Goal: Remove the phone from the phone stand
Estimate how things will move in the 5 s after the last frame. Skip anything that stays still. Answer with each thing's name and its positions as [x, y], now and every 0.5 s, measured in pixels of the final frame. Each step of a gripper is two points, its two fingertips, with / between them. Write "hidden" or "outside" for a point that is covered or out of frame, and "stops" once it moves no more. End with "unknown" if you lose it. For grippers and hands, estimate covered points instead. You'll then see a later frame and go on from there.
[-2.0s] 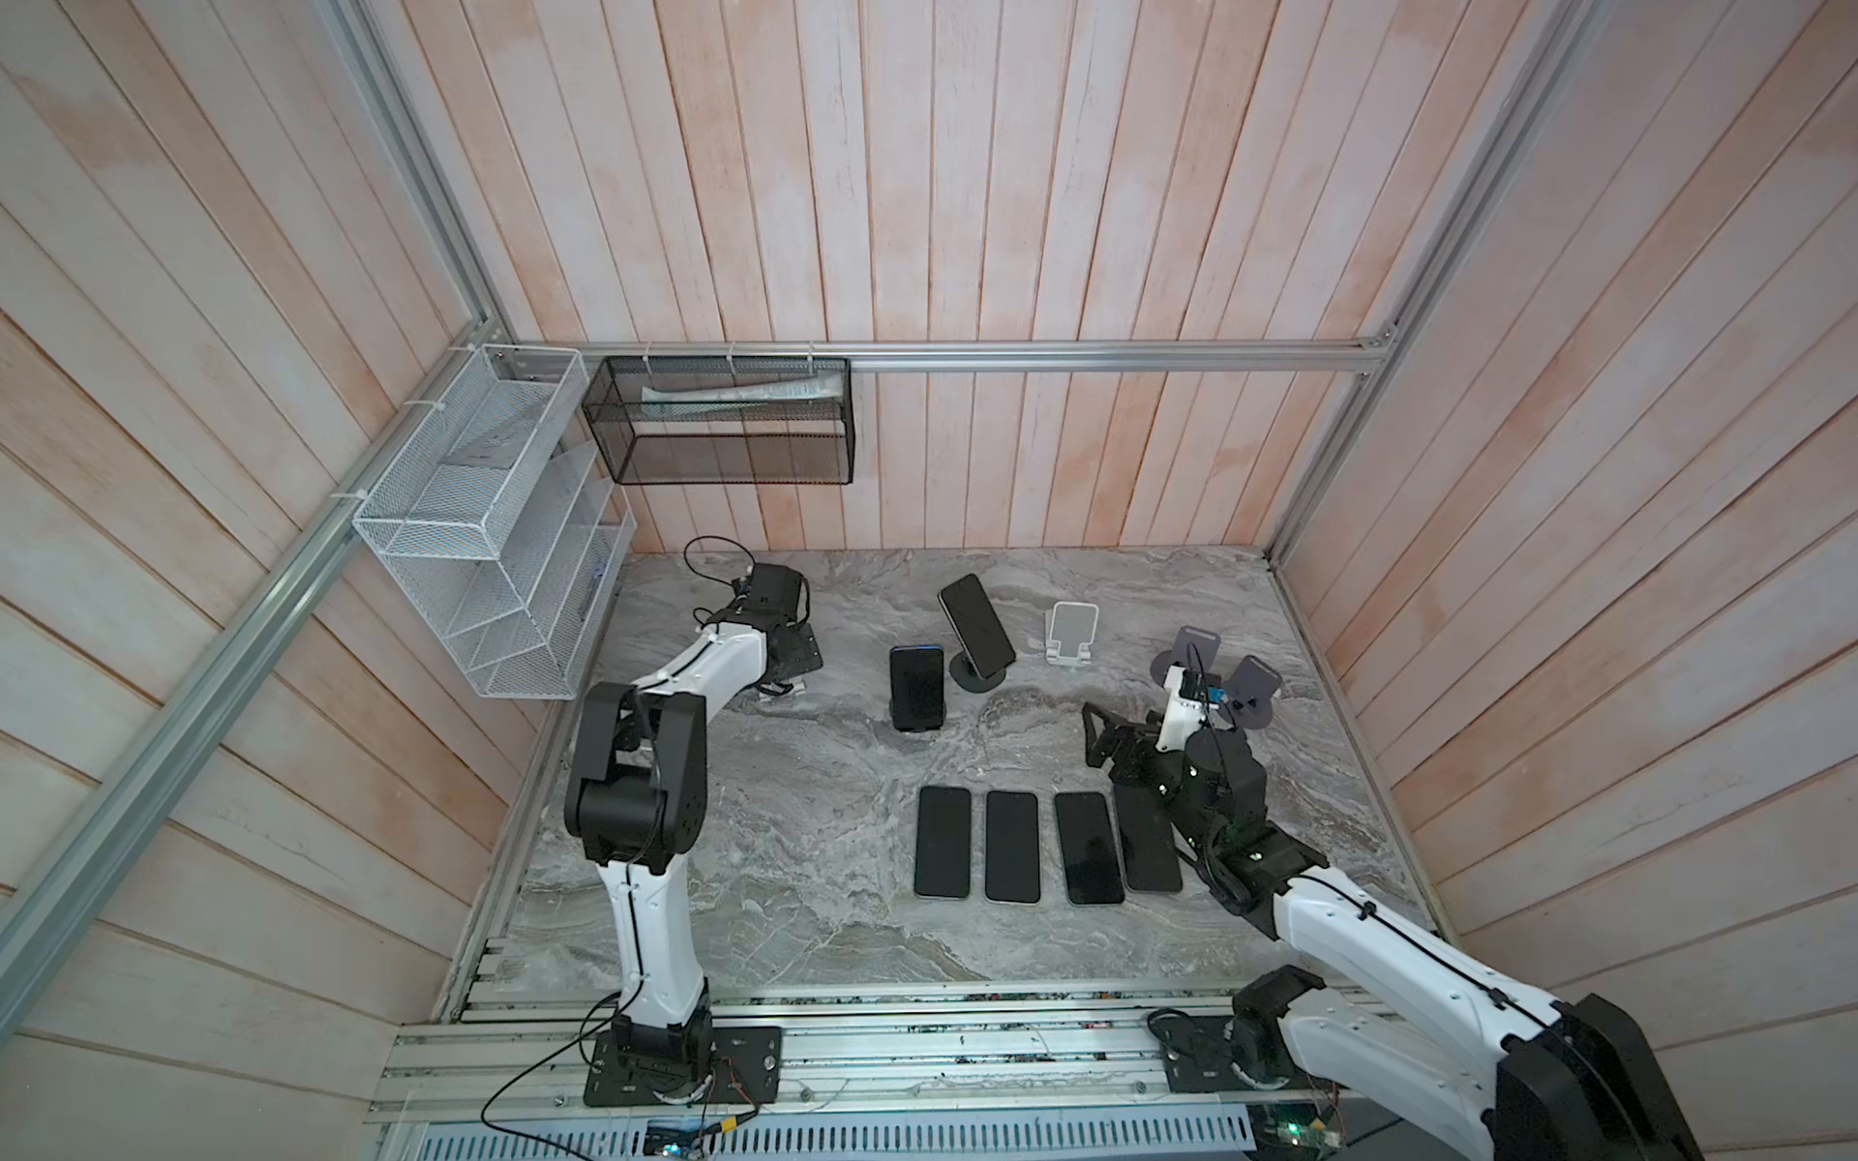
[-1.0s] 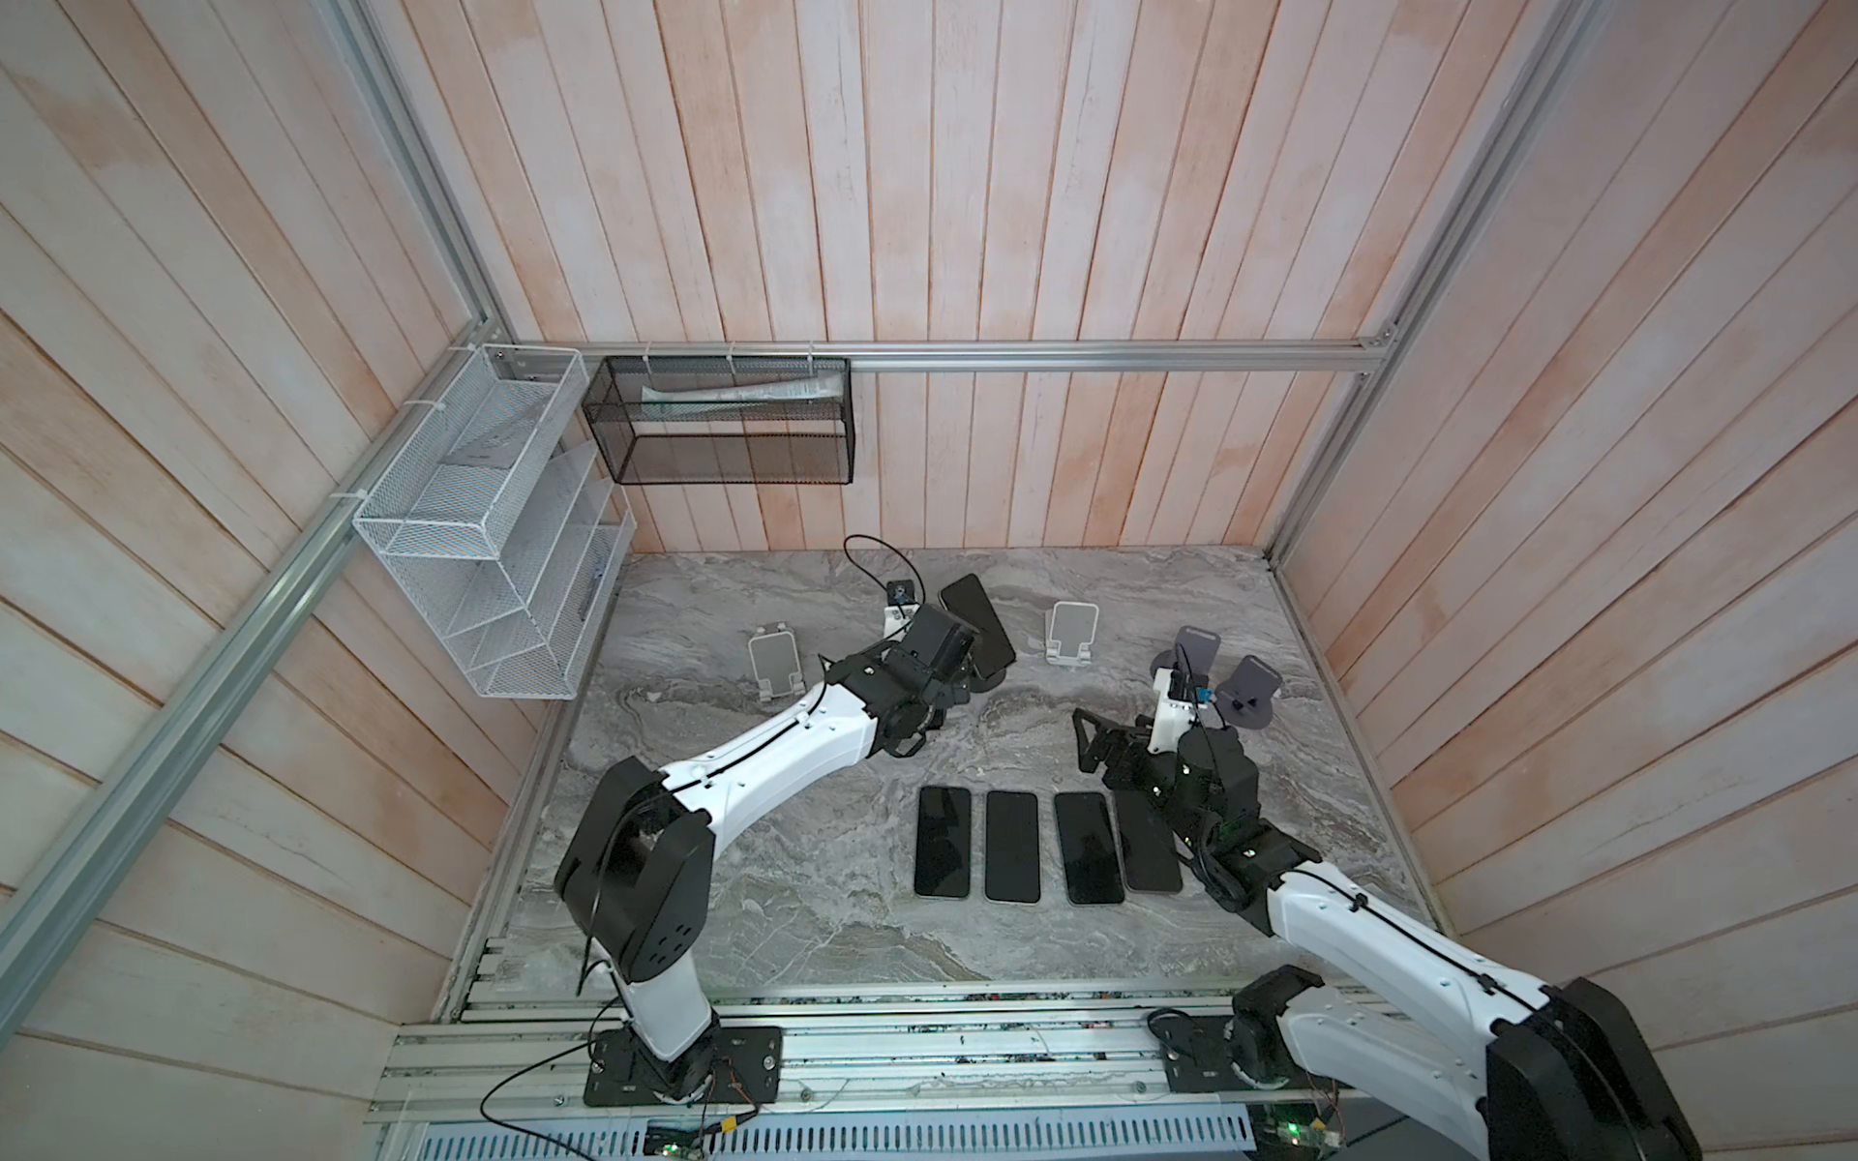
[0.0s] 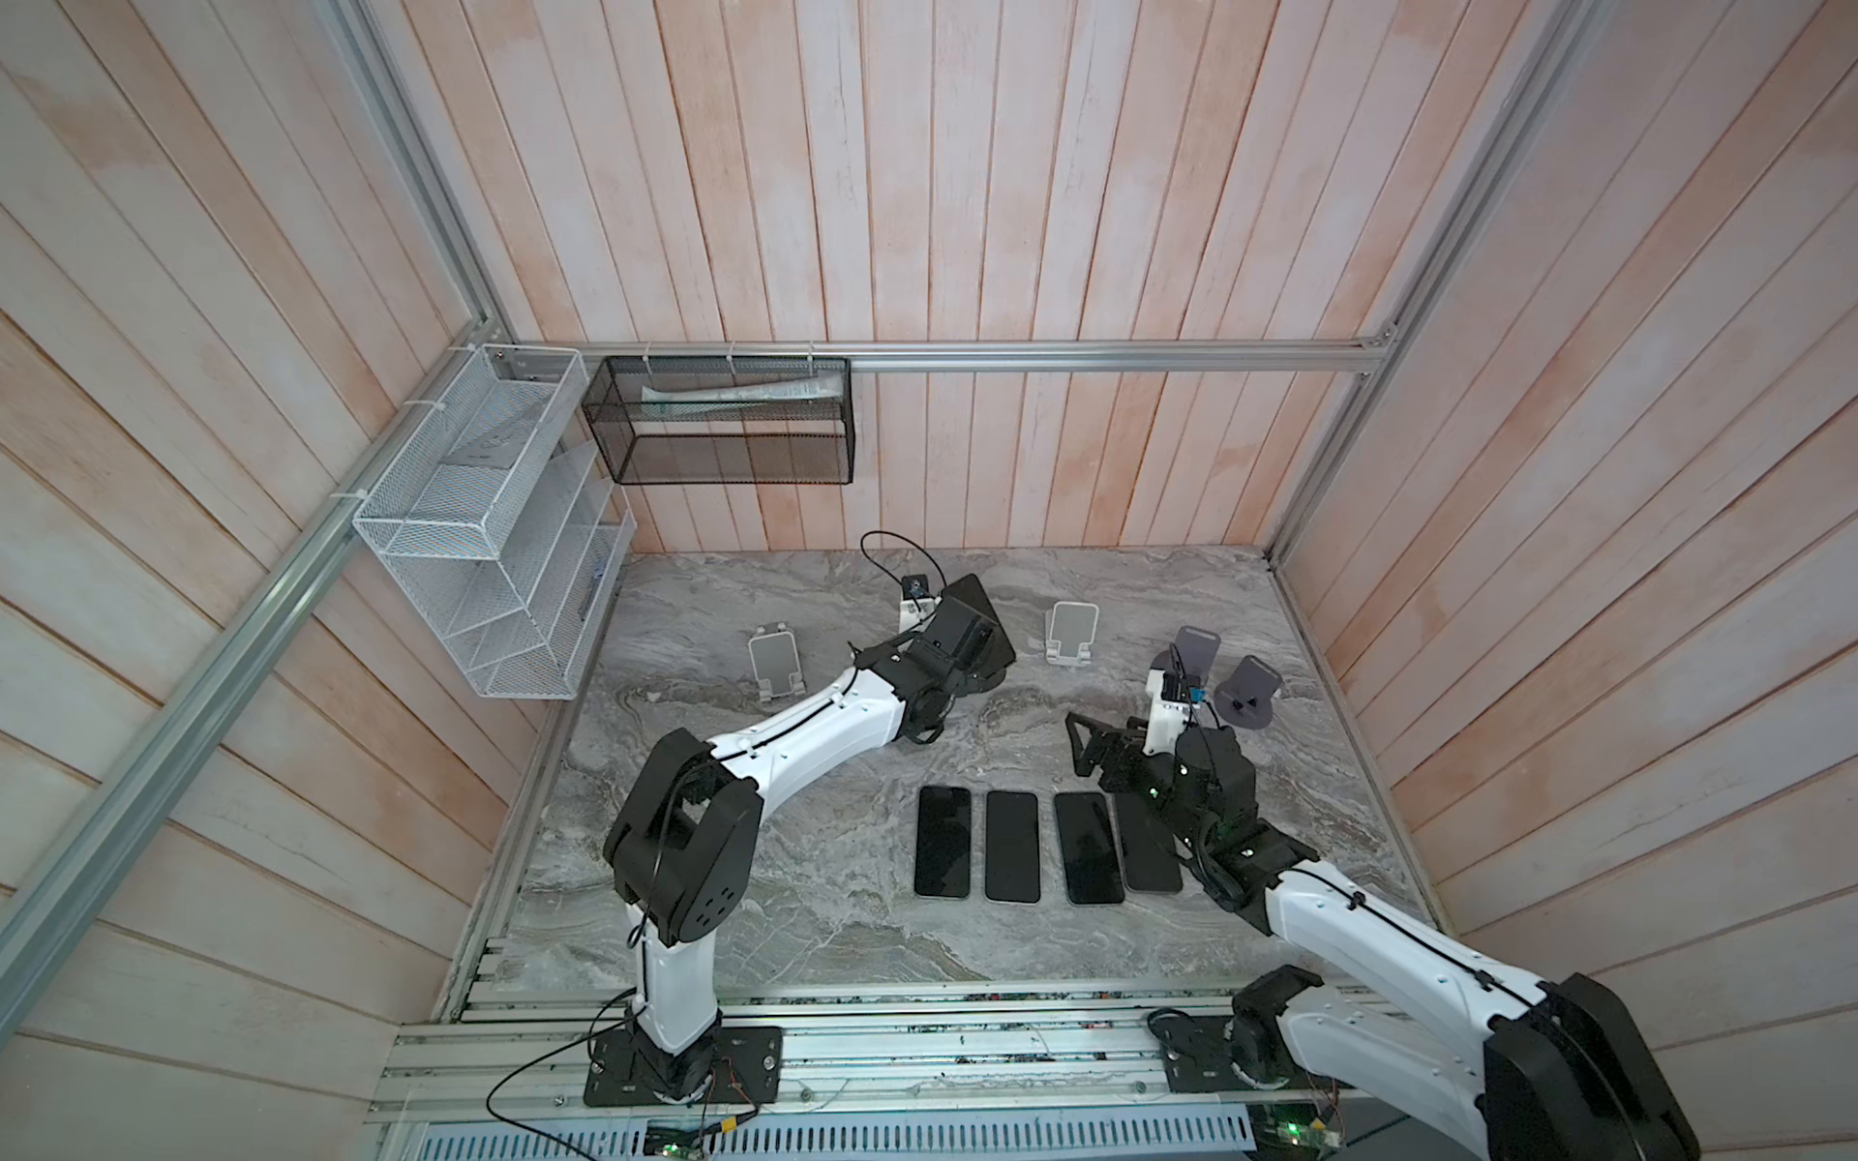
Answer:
black phone: hidden [917, 688] [917, 688] [917, 688] [905, 708] [881, 765] [874, 808] [874, 830] stops
left gripper: [886, 691]/[952, 697] [888, 691]/[948, 695] [888, 691]/[946, 694] [888, 691]/[946, 694] [876, 708]/[934, 711] [854, 755]/[912, 758] [846, 791]/[905, 793] [846, 808]/[907, 808] stops

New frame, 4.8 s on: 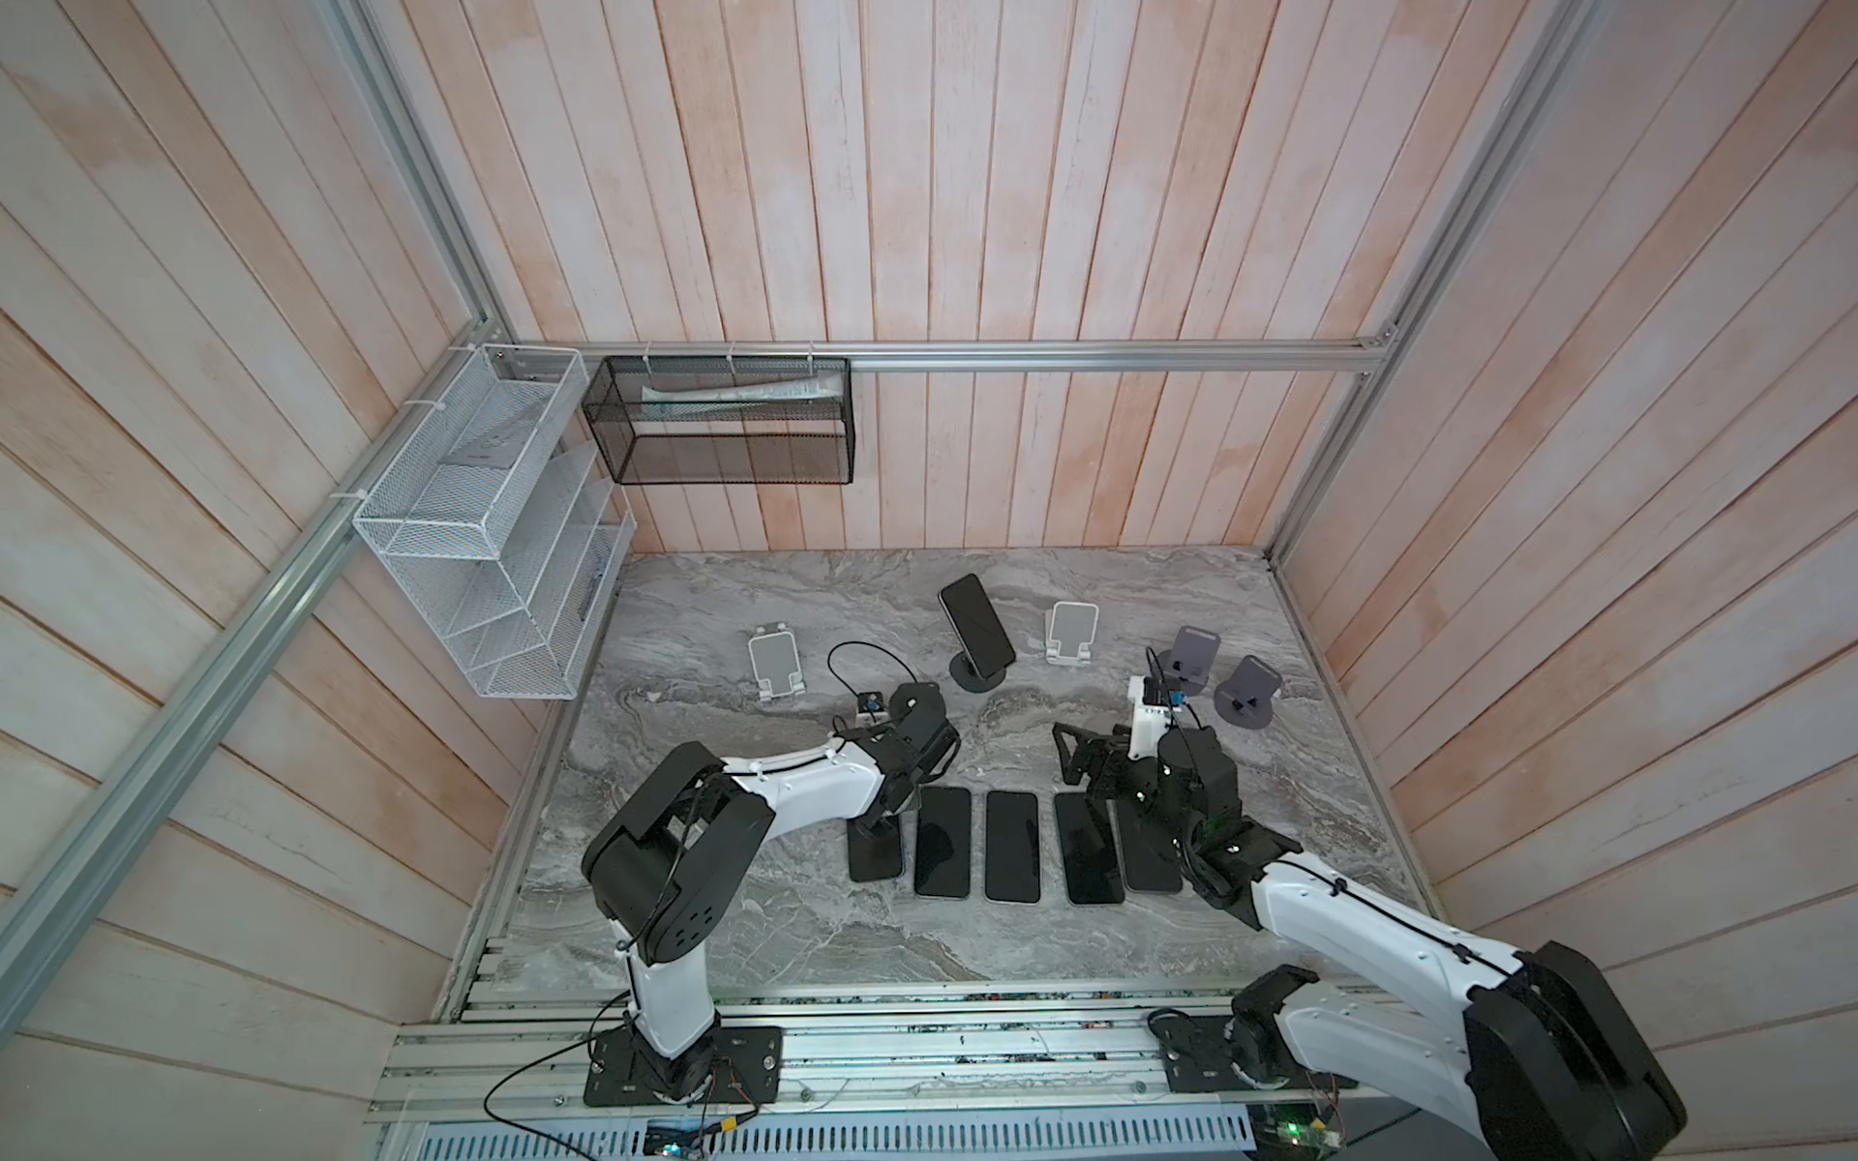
left gripper: [845, 819]/[903, 819] [845, 825]/[903, 827] [839, 830]/[906, 838] [837, 821]/[906, 830] [854, 787]/[923, 795] [894, 726]/[961, 737] [891, 708]/[952, 717] [901, 703]/[942, 712] [893, 696]/[928, 702] [845, 665]/[880, 670] [827, 647]/[862, 653]

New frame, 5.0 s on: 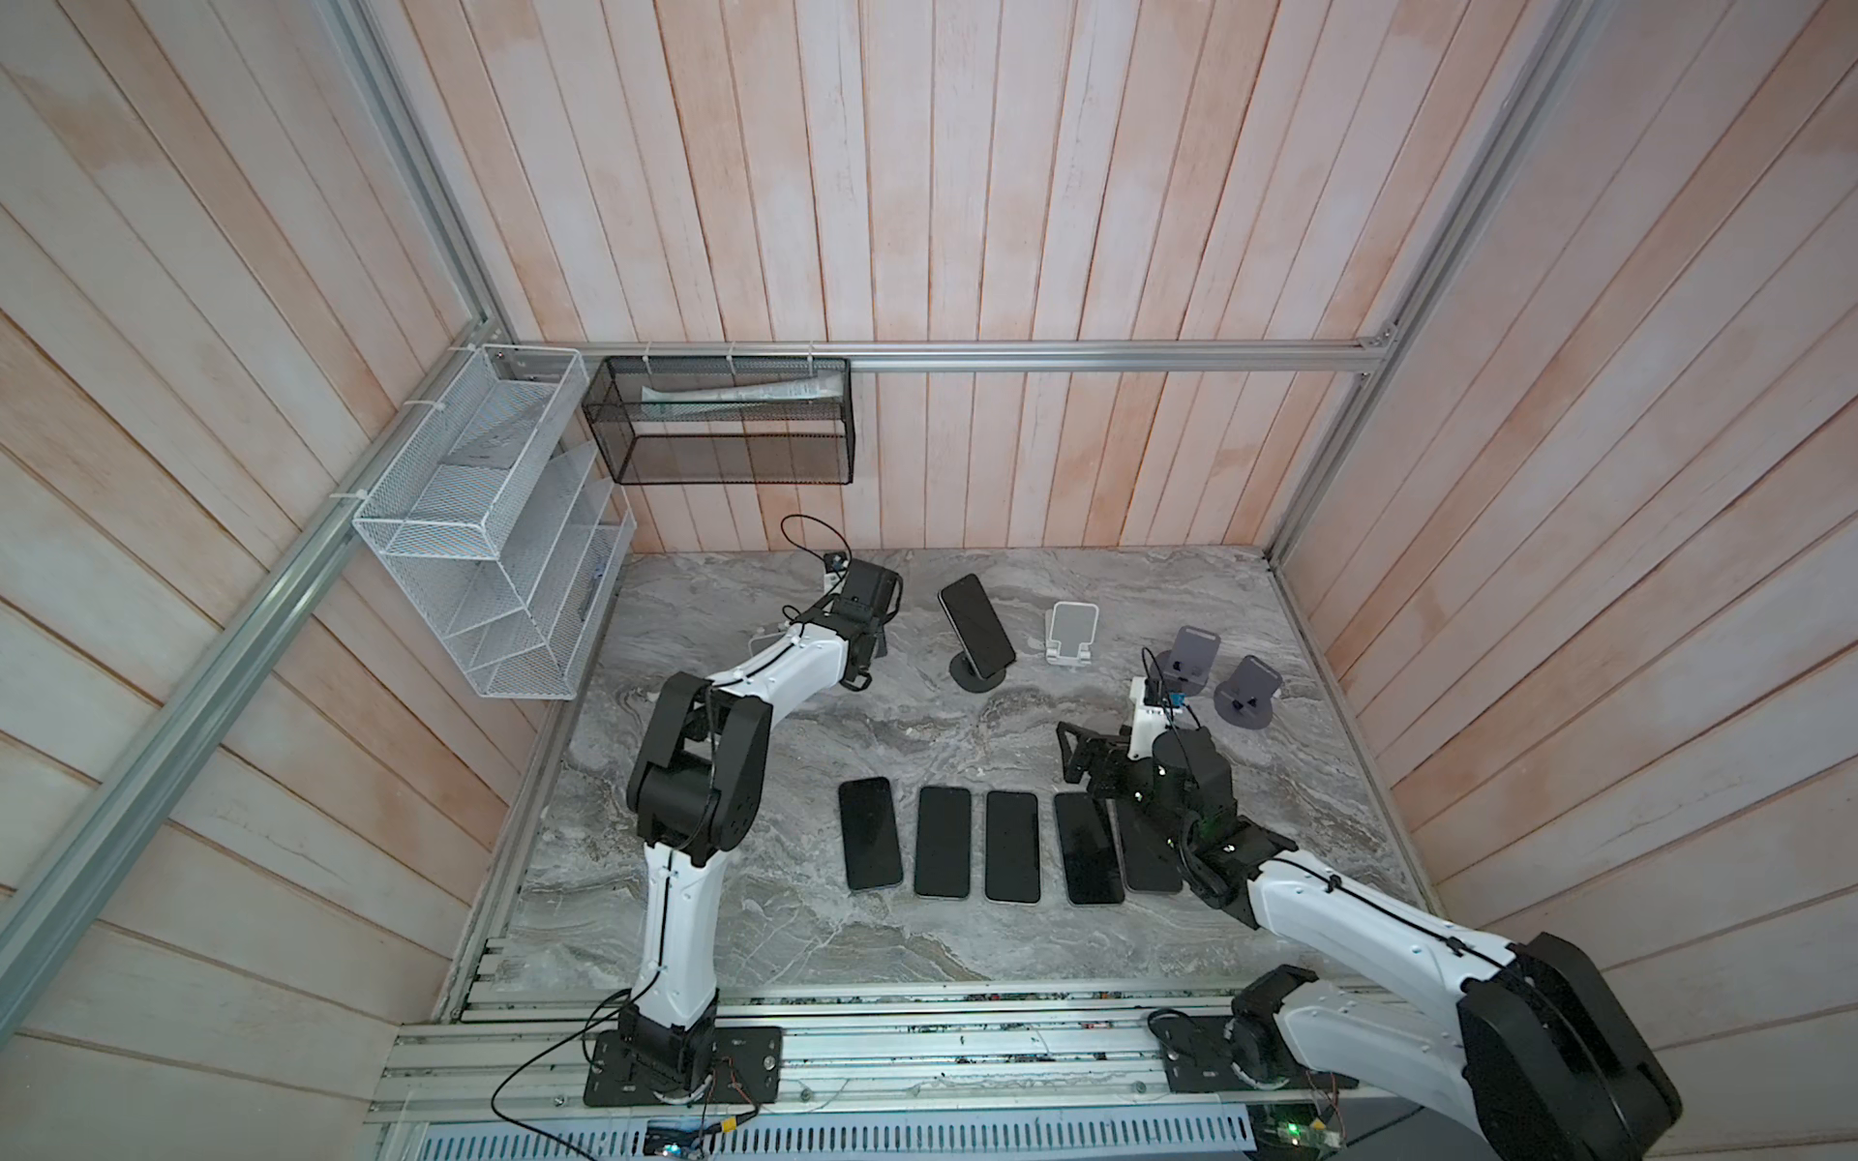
black phone: [975, 624] [975, 624] [975, 624] [975, 624] [975, 624] [975, 624] [973, 626] [971, 629] [954, 637] [931, 648] [923, 653]
grey round-base phone stand: [975, 656] [975, 656] [975, 656] [975, 656] [975, 656] [975, 656] [973, 657] [971, 658] [954, 668] [933, 680] [926, 685]
left gripper: [827, 647]/[862, 653] [842, 618]/[906, 624] [818, 573]/[888, 566] [827, 595]/[871, 583] [822, 592]/[865, 580] [819, 589]/[862, 578] stops
right gripper: [1065, 781]/[1057, 723] [1068, 781]/[1060, 726] [1072, 750]/[1060, 693] [1045, 670]/[1048, 633] [1031, 668]/[1025, 647] [1028, 668]/[1022, 644] [1020, 671]/[1015, 650] [1013, 675]/[1007, 656] [995, 683]/[989, 668] [974, 695]/[968, 680] [973, 695]/[966, 680]

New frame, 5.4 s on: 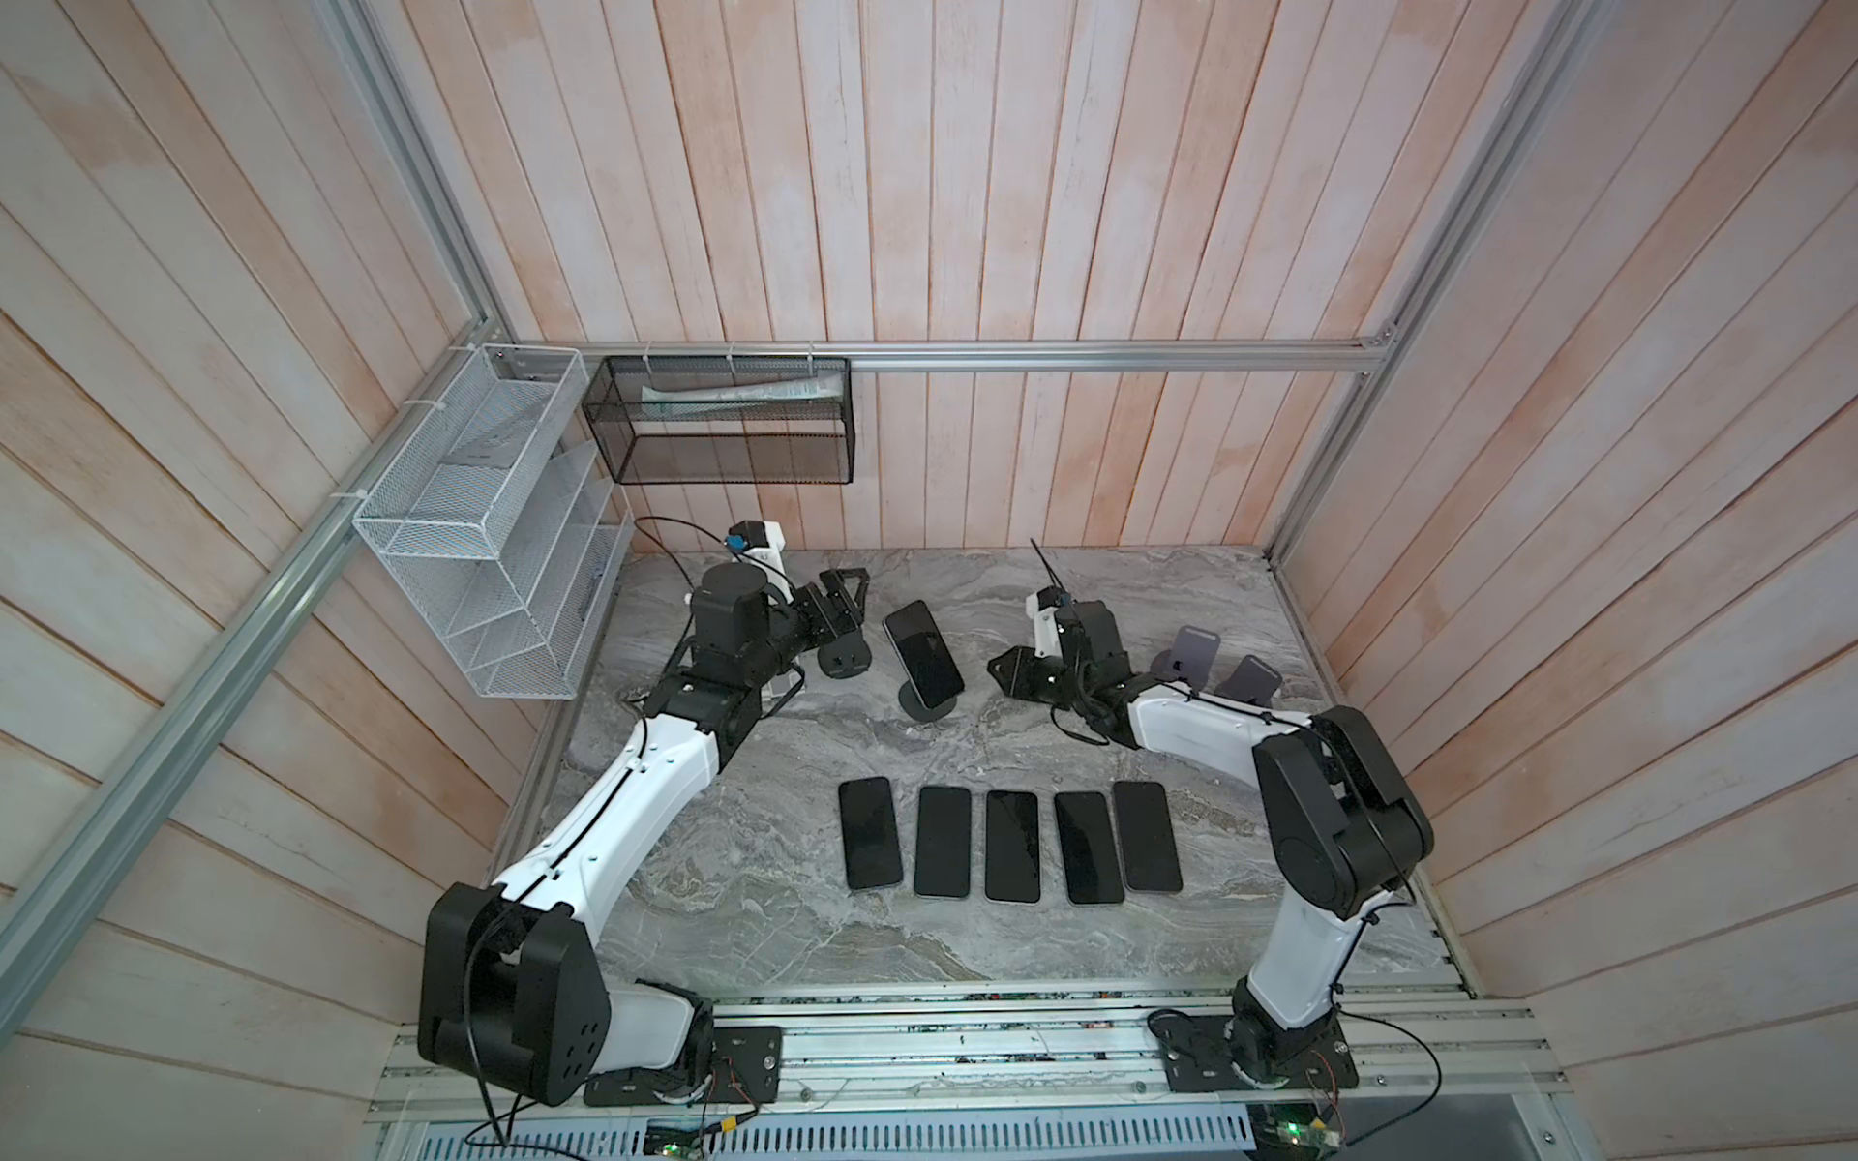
left gripper: [822, 575]/[868, 572] [822, 580]/[865, 578] [822, 580]/[865, 578] [845, 566]/[880, 583] [903, 601]/[955, 612] [911, 628]/[972, 642] [906, 646]/[972, 661] [905, 650]/[972, 665] stops
right gripper: [996, 679]/[987, 662] [990, 659]/[984, 641] [992, 693]/[987, 678] [1042, 731]/[1028, 700] [1068, 755]/[1060, 708] [1064, 758]/[1055, 712] stops

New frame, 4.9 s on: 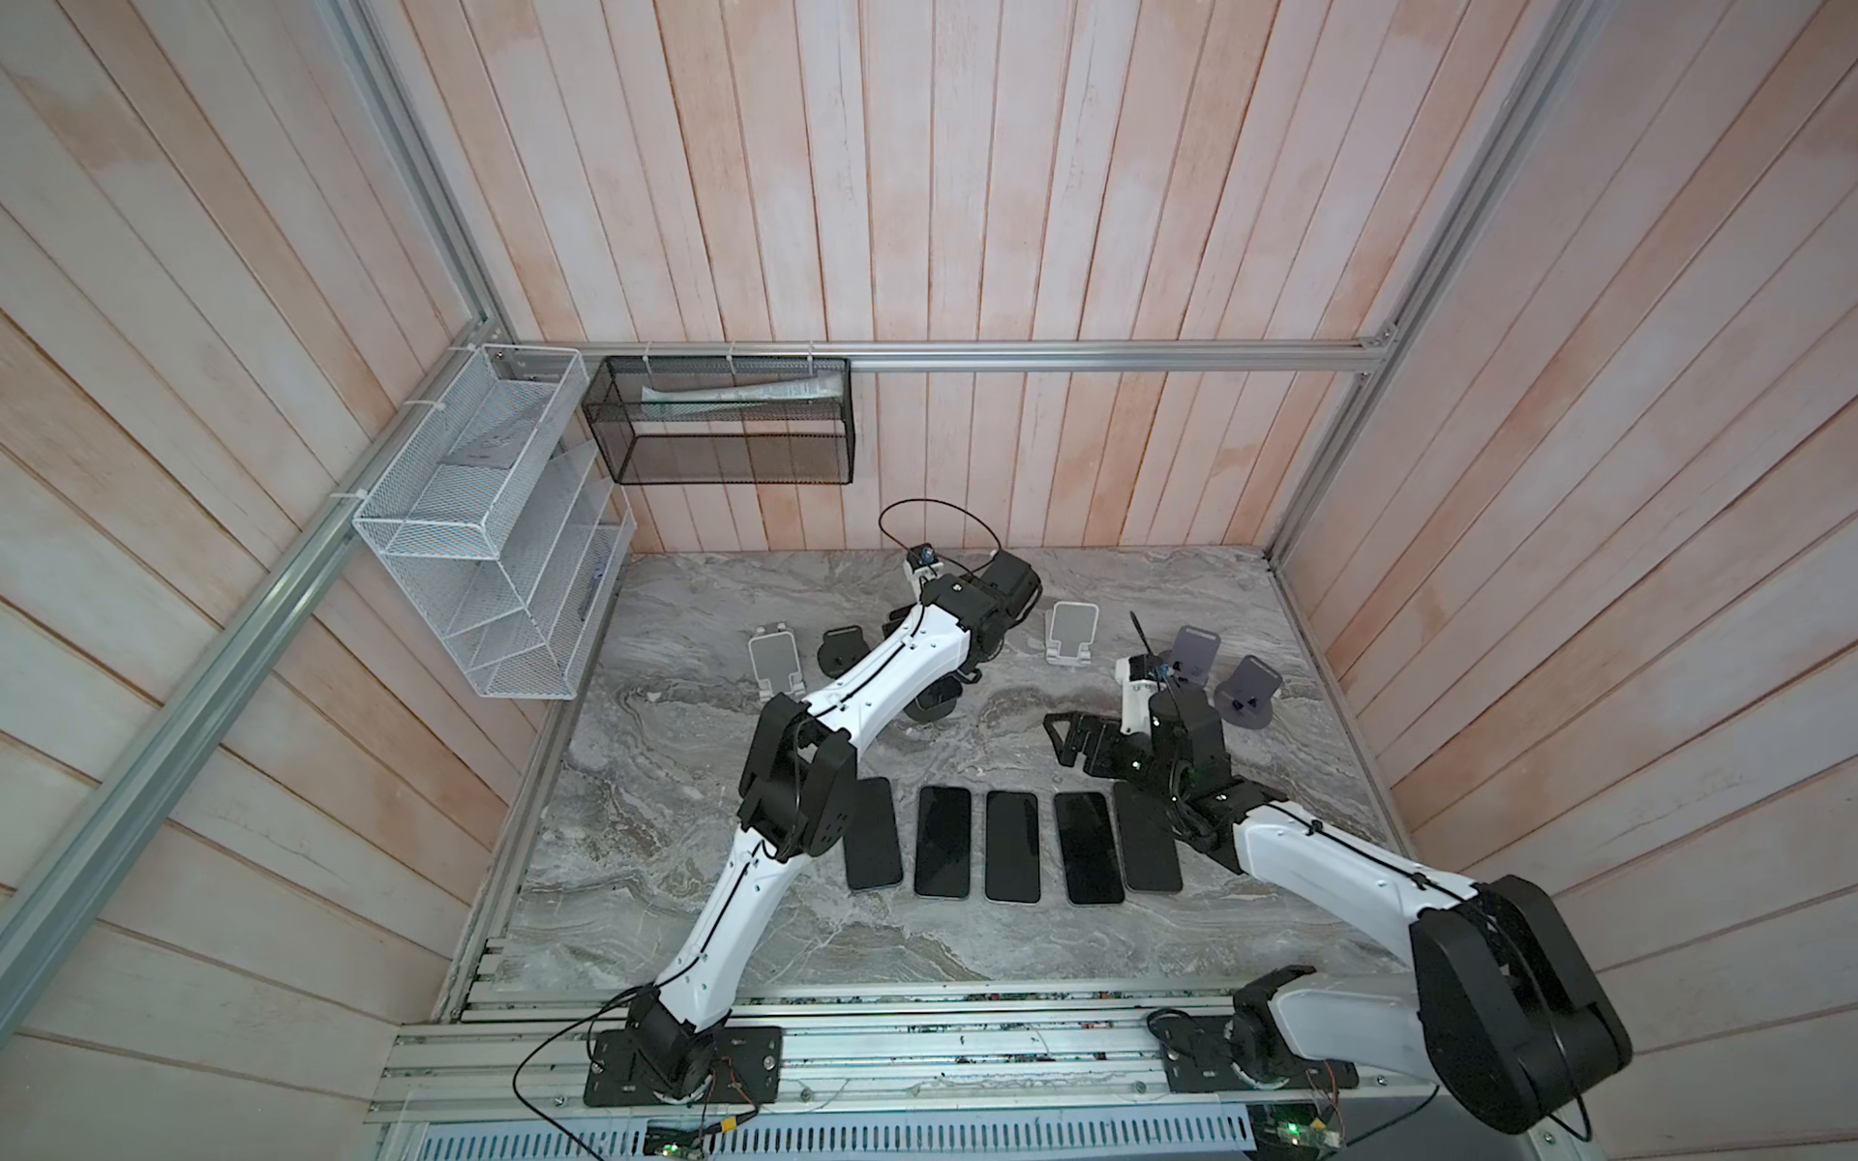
black phone: [923, 653] [925, 653] [926, 653] [926, 653] [923, 656] [929, 656] [935, 639] [858, 728] [780, 818] [794, 835] [798, 833]
left gripper: [903, 662]/[970, 673] [903, 665]/[967, 675] [904, 669]/[962, 675] [906, 670]/[961, 673] [903, 670]/[958, 673] [906, 670]/[961, 673] [909, 653]/[967, 656] [830, 733]/[890, 732] [752, 813]/[812, 808] [765, 832]/[826, 824] [769, 836]/[830, 827]

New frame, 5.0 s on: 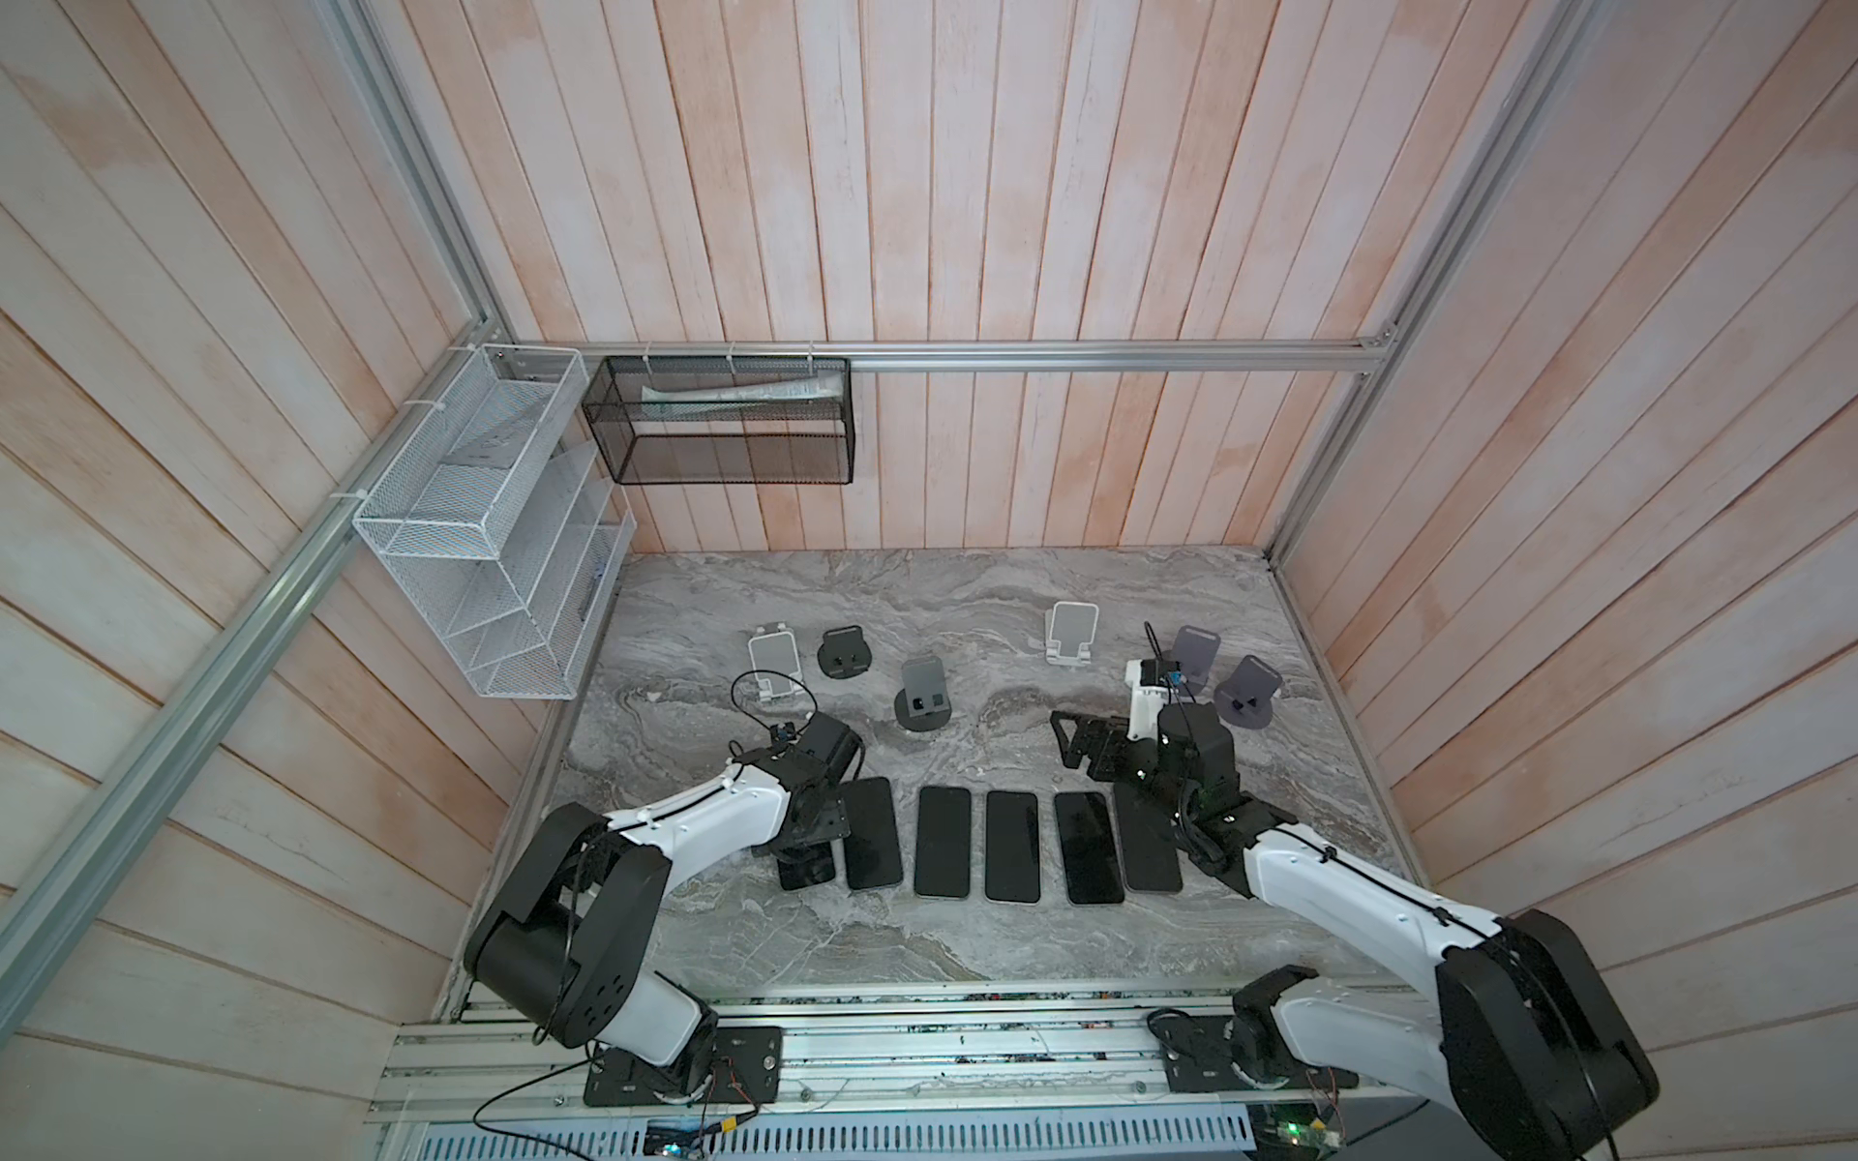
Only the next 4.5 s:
left gripper: [769, 836]/[830, 827] [755, 819]/[837, 808] [743, 735]/[819, 726] [720, 713]/[805, 707] [673, 737]/[768, 730] [658, 708]/[753, 701] stops
right gripper: [1065, 766]/[1051, 711] [1073, 762]/[1061, 706] [1100, 746]/[1098, 687] [1120, 743]/[1126, 680] [1141, 763]/[1147, 697] [1162, 769]/[1173, 704] [1177, 760]/[1196, 700] stops

